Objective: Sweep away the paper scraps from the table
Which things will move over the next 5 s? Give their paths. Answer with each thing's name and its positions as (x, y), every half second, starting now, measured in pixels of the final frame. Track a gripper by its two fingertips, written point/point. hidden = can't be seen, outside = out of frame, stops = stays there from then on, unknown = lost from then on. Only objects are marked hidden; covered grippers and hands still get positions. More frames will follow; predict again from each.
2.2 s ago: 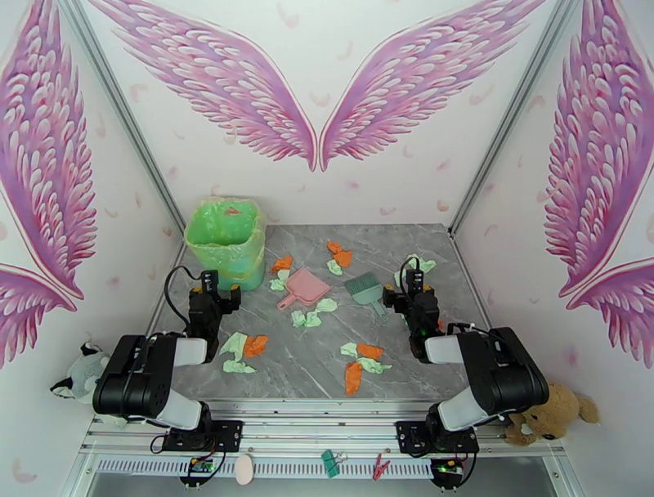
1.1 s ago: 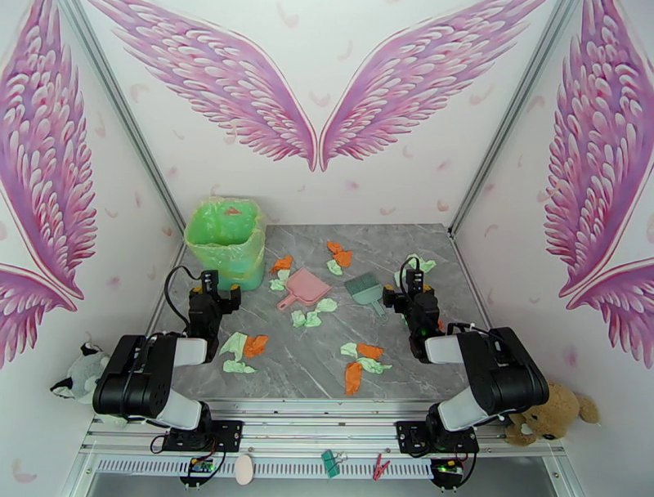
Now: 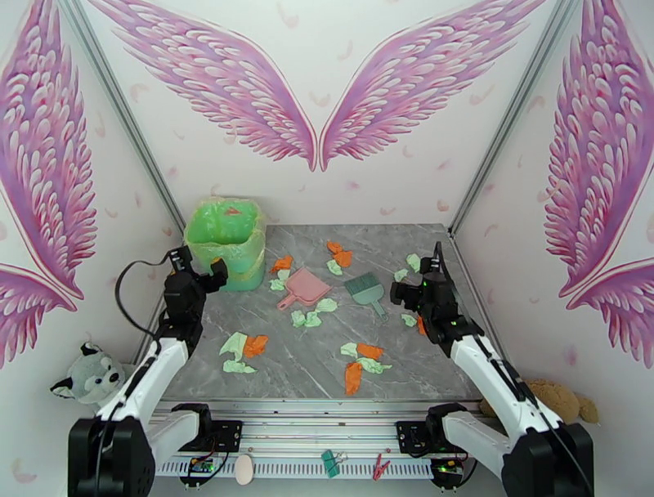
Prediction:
green hand brush: (366, 291) (366, 291) (366, 291) (367, 291) (369, 290) (372, 269) (355, 270) (342, 272) (331, 274) (316, 274) (299, 268)
left gripper: (174, 271)/(218, 258) (199, 284)/(234, 278) (215, 292)/(249, 288) (228, 293)/(260, 290) (241, 293)/(271, 288) (296, 287)/(316, 299) (329, 280)/(344, 290) (337, 278)/(347, 286) (328, 280)/(335, 286) (314, 280)/(318, 284) (301, 277)/(305, 281)
right gripper: (395, 283)/(439, 289) (378, 306)/(408, 302) (371, 309)/(393, 303) (372, 309)/(386, 305) (375, 308)/(381, 307) (379, 289)/(385, 287) (366, 295)/(376, 286) (357, 302)/(369, 290) (351, 309)/(364, 299) (344, 314)/(355, 306) (328, 308)/(335, 301)

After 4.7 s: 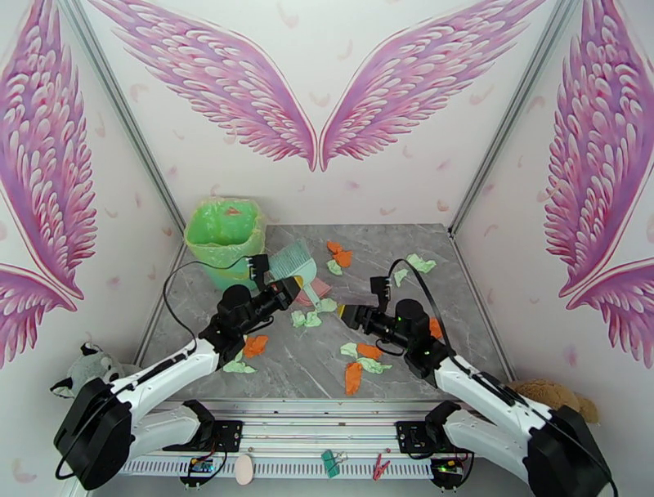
green hand brush: (296, 269) (300, 268) (303, 266) (304, 264) (305, 263) (328, 266) (351, 276) (360, 290) (360, 292) stops
left gripper: (297, 276)/(301, 280) (303, 277)/(307, 281) (307, 276)/(311, 281) (308, 274)/(312, 279) (309, 273)/(314, 277) (294, 284)/(312, 288) (280, 291)/(305, 300) (279, 291)/(295, 305) (281, 294)/(294, 307) (282, 297)/(293, 308) (283, 299)/(291, 308)
right gripper: (337, 312)/(343, 305) (322, 305)/(329, 298) (313, 299)/(322, 292) (318, 294)/(326, 287) (320, 290)/(325, 286) (341, 289)/(345, 285) (362, 296)/(366, 292) (370, 306)/(374, 303) (369, 309)/(373, 306) stops

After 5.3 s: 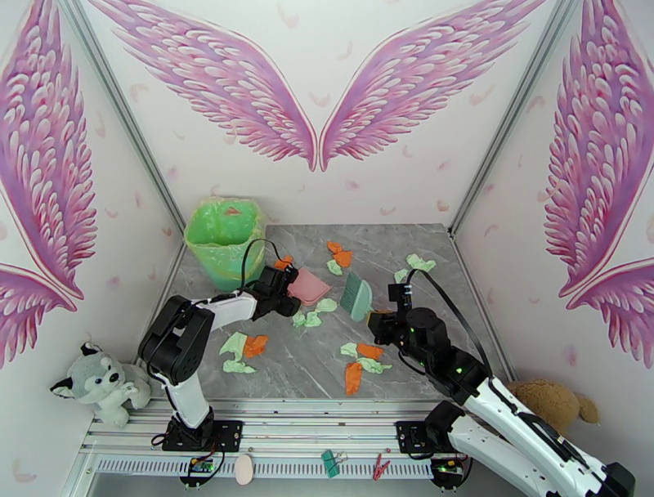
green hand brush: (359, 298) (359, 300) (355, 305) (352, 310) (296, 327) (237, 345) (259, 345) (319, 301) (294, 267) (313, 275) (331, 282)
pink dustpan: (305, 288) (306, 288) (296, 271) (287, 254) (271, 257) (260, 261) stops
orange paper scrap: (254, 346) (254, 346) (254, 346) (254, 346) (254, 346) (254, 346) (273, 343) (334, 316) (336, 314) (342, 320) (347, 326)
green paper scrap: (234, 345) (234, 345) (234, 345) (234, 345) hidden hidden (249, 341) (318, 302) (320, 301) (325, 306) (329, 312)
green paper scrap: (238, 367) (238, 367) (238, 367) (238, 367) (238, 367) (238, 367) (259, 364) (317, 318) (322, 320) stops
green paper scrap: (306, 319) (306, 319) (306, 319) (306, 319) hidden hidden hidden (335, 303) (340, 300) (345, 303) (349, 307)
green paper scrap: (326, 305) (326, 305) (326, 305) (326, 305) (326, 305) (326, 305) (326, 305) hidden (346, 287) (351, 292) (356, 298)
green paper scrap: hidden hidden hidden (280, 280) (279, 280) (278, 280) (278, 280) (278, 280) (278, 280) (294, 289) (309, 298)
left gripper: (283, 300)/(290, 308) (285, 301)/(289, 305) (279, 289)/(284, 292) (274, 277)/(279, 279) (258, 283)/(263, 285) (245, 288)/(250, 290) stops
right gripper: (368, 314)/(372, 311) (367, 315)/(371, 312) (364, 319)/(367, 315) (361, 322)/(364, 318) (307, 330)/(309, 325) (250, 337)/(251, 332) (271, 337)/(272, 332) (327, 299)/(328, 293) (304, 266)/(305, 262) (323, 275)/(324, 271) (342, 284)/(344, 280)

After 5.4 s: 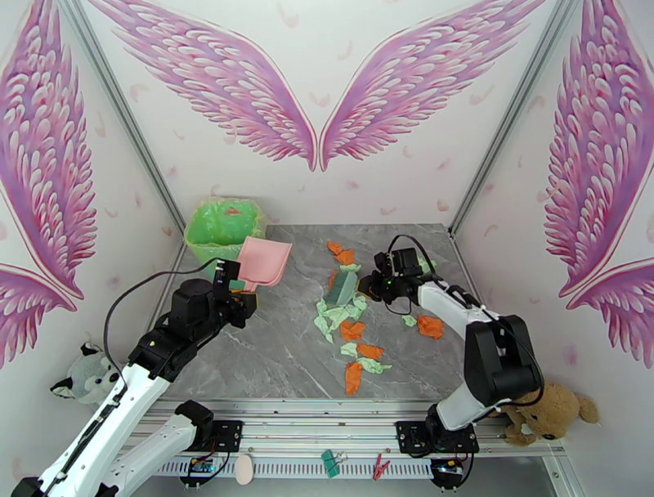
green hand brush: (345, 288) (346, 263) (347, 247) (356, 274) (372, 285) (376, 325) (374, 358) (376, 341) (379, 324) (391, 297) (415, 258)
pink dustpan: (263, 263) (263, 263) (264, 264) (265, 265) (266, 265) (270, 264) (275, 266) (279, 273) (282, 281) (286, 292) (289, 310)
orange paper scrap: (352, 330) (352, 330) (352, 330) (350, 334) (349, 336) (349, 336) (348, 333) (344, 326) (340, 318) stops
green paper scrap: (333, 316) (334, 316) (335, 316) (335, 319) (334, 321) (334, 321) (333, 319) (329, 315) (325, 310) stops
green paper scrap: (353, 310) (353, 310) (353, 310) (355, 314) (357, 317) (357, 317) (355, 313) (349, 304) (344, 295) (341, 289) (341, 289)
green paper scrap: (360, 302) (360, 302) (360, 302) (368, 305) (374, 308) (374, 308) (373, 307) stops
orange paper scrap: (334, 283) (335, 284) (336, 285) (336, 293) (336, 299) (337, 300) (336, 297) (333, 292) (331, 287) stops
orange paper scrap: (334, 246) (334, 246) (334, 248) (340, 270) (347, 285) (349, 287) (350, 286) (351, 282) (353, 278) stops
orange paper scrap: (345, 257) (345, 257) (348, 260) (362, 281) (370, 291) stops
green paper scrap: (349, 268) (349, 268) (352, 271) (370, 287) (381, 293) stops
green paper scrap: (349, 350) (349, 350) (349, 350) (348, 352) (347, 353) (347, 353) (348, 349) (348, 338) (349, 328) (349, 322) (349, 322)
orange paper scrap: (370, 351) (370, 351) (370, 351) (370, 351) (370, 351) hidden hidden hidden hidden (367, 313) (368, 313)
green paper scrap: (373, 365) (373, 365) (373, 365) (373, 365) (373, 365) hidden hidden hidden hidden hidden (383, 320)
orange paper scrap: (353, 378) (353, 378) (353, 378) (353, 378) (353, 378) (353, 378) (354, 372) (357, 355) (360, 339) (362, 329) (362, 329)
left gripper: (247, 290)/(252, 292) (248, 291)/(253, 293) (249, 291)/(254, 293) (250, 291)/(255, 293) (251, 291)/(256, 293) (255, 289)/(261, 291) (261, 289)/(266, 291) (263, 295)/(268, 297) (265, 302)/(270, 304) (267, 308)/(272, 311) (267, 316)/(271, 319)
right gripper: (358, 291)/(360, 287) (357, 266)/(359, 262) (357, 252)/(359, 248) (367, 280)/(369, 276) (383, 295)/(385, 291) (390, 334)/(391, 330) (390, 365)/(391, 360) (390, 349)/(392, 344) (391, 333)/(393, 328) (400, 305)/(402, 301) (416, 264)/(419, 260)

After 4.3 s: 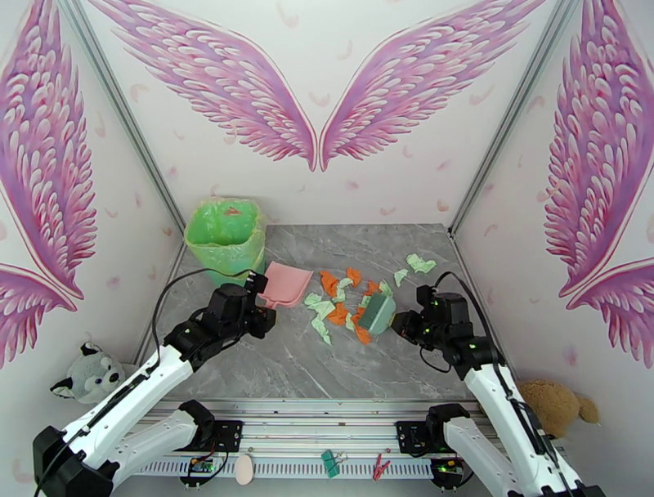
green hand brush: (380, 314) (408, 271) (418, 242) (413, 245) (400, 261) (383, 274) (364, 286) (345, 298) (346, 307) (366, 274) (382, 295)
pink dustpan: (284, 285) (288, 303) (288, 319) (285, 325) (284, 326) (296, 325) (311, 323) (326, 321) (329, 318) (331, 306) (320, 271)
orange paper scrap: (338, 314) (338, 314) (338, 314) (338, 314) (338, 314) (334, 315) (328, 317) (322, 319) (325, 320) (327, 310) (314, 275)
green paper scrap: (323, 308) (323, 308) (323, 308) (323, 308) (323, 308) (323, 310) (323, 314) (323, 317) (323, 315) (325, 305) (314, 270)
green paper scrap: (321, 329) (321, 329) (321, 329) (321, 329) (321, 329) (322, 330) (324, 331) (326, 332) (330, 329) (333, 319) (322, 283)
green paper scrap: (341, 289) (341, 289) (341, 289) (341, 289) (341, 289) (337, 289) (331, 289) (326, 289) stops
green paper scrap: (369, 302) (371, 303) (371, 303) (371, 303) (371, 303) (365, 308) (358, 314) (350, 320) (340, 320) (342, 308) (330, 271)
orange paper scrap: (329, 283) (329, 283) (329, 283) (329, 283) (329, 283) (324, 280) (319, 276) (313, 272) stops
green paper scrap: (313, 300) (313, 300) (313, 300) (313, 300) (313, 300) hidden hidden hidden hidden (320, 306) (306, 273)
orange paper scrap: (372, 288) (372, 288) (372, 288) (372, 288) (372, 288) hidden hidden hidden hidden (336, 285) (320, 247)
green paper scrap: (385, 290) (385, 290) (385, 290) (385, 290) (385, 290) (377, 297) (368, 306) (358, 315) (345, 312) (347, 303) (337, 264)
green paper scrap: (349, 322) (349, 322) (349, 322) (349, 322) (349, 322) (350, 329) (351, 338) (353, 347) stops
orange paper scrap: (366, 313) (368, 313) (368, 313) (368, 313) (368, 313) (365, 319) (361, 326) (358, 333) (359, 327) (363, 320) (348, 320)
orange paper scrap: (362, 329) (362, 329) (362, 329) (362, 329) (362, 329) (363, 335) (366, 341) (368, 348) stops
green paper scrap: (400, 276) (400, 276) (400, 276) (400, 276) (400, 278) hidden hidden hidden hidden (348, 281) (347, 281)
left gripper: (267, 306)/(272, 308) (268, 313)/(272, 315) (265, 323)/(269, 326) (263, 325)/(266, 329) (263, 324)/(266, 328) (275, 323)/(277, 327) (290, 322)/(292, 326) (305, 320)/(307, 324) (308, 317)/(310, 321) (309, 308)/(311, 312) (296, 276)/(299, 281)
right gripper: (391, 323)/(393, 318) (412, 279)/(414, 275) (418, 246)/(421, 243) (413, 247)/(416, 244) (400, 264)/(403, 261) (382, 277)/(385, 274) (363, 288)/(366, 285) (344, 299)/(347, 296) (343, 303)/(346, 300) (367, 276)/(370, 273) (383, 296)/(386, 293)

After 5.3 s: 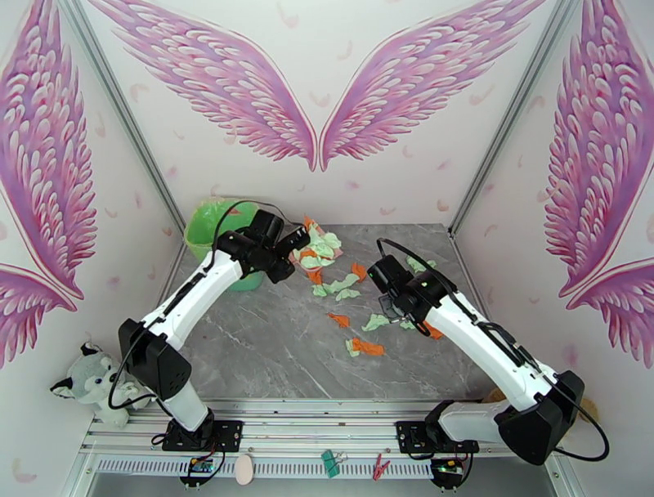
green hand brush: (391, 307) (392, 309) (389, 312) (390, 316) (389, 317) (388, 316) (388, 310) (387, 305) (384, 303) (379, 302) (376, 302)
pink dustpan: (314, 251) (271, 230) (226, 217) (224, 210) (214, 209) (208, 207) (214, 207) (220, 206) (223, 196) (225, 183) (226, 176)
orange paper scrap: (307, 254) (266, 234) (224, 220) hidden hidden hidden hidden hidden hidden hidden hidden
green paper scrap: (315, 262) (274, 241) (231, 226) (237, 234) hidden hidden hidden hidden hidden hidden hidden
green paper scrap: (323, 250) (281, 230) (238, 218) (241, 227) hidden hidden hidden hidden hidden hidden hidden
orange paper scrap: (310, 224) (267, 205) (225, 193) hidden hidden (238, 217) hidden hidden hidden hidden hidden
green paper scrap: (330, 241) (286, 221) (239, 208) (243, 218) hidden hidden hidden hidden hidden hidden hidden
left gripper: (289, 258)/(292, 262) (251, 238)/(255, 241) (213, 223)/(217, 226) (218, 219)/(222, 222) (215, 222)/(218, 225) (213, 225)/(217, 228) (218, 225)/(221, 228) (223, 225)/(226, 228) (224, 218)/(228, 221) (225, 210)/(228, 212) (225, 205)/(229, 207)

